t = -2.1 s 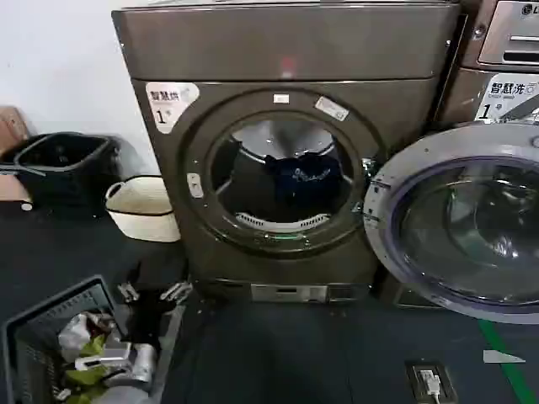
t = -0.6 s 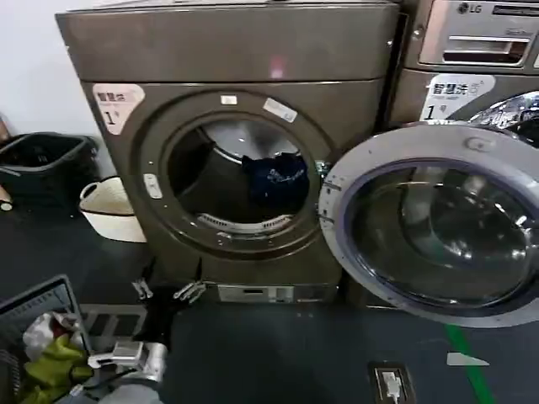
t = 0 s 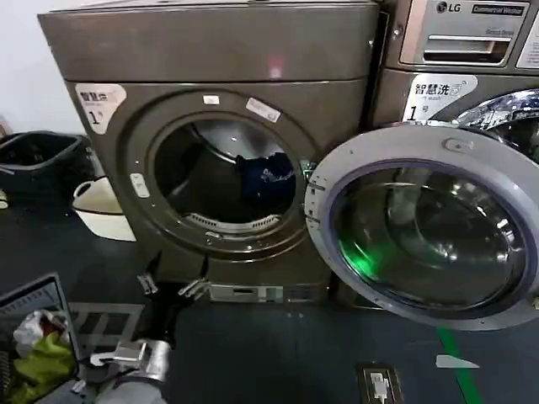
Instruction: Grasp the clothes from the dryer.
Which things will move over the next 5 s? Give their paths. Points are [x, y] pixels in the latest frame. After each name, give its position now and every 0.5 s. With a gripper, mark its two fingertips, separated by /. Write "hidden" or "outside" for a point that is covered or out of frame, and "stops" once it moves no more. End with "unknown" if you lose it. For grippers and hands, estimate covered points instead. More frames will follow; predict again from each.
navy blue garment: [266, 178] [266, 178] [262, 180] [263, 182] [266, 183] [271, 188] [267, 196] [264, 205] [263, 218] [261, 231] hidden

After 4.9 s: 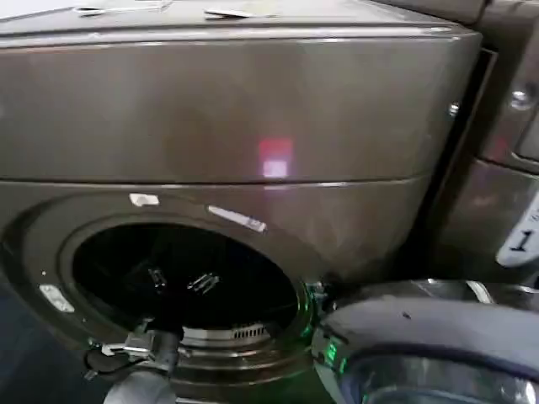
robot's left gripper: [175, 242]/[211, 246] [177, 239]/[211, 242] [189, 214]/[220, 216] [207, 181]/[234, 183] [233, 171]/[257, 178] [266, 194]/[280, 212] [262, 217]/[267, 238] [242, 230]/[242, 252] [239, 247]/[239, 247] [244, 246]/[244, 246] [263, 222]/[263, 222]

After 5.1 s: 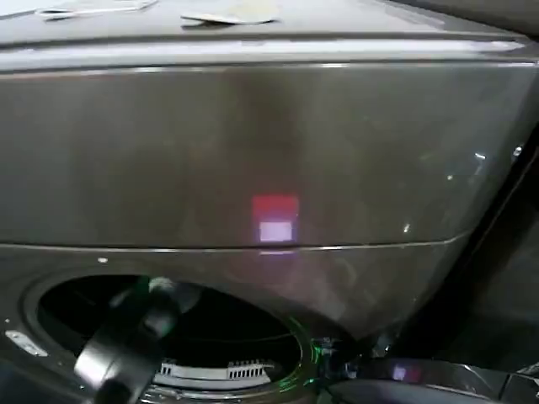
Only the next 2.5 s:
robot's left gripper: [261, 215]/[261, 215] [240, 185]/[240, 185] [211, 184]/[211, 184] stops

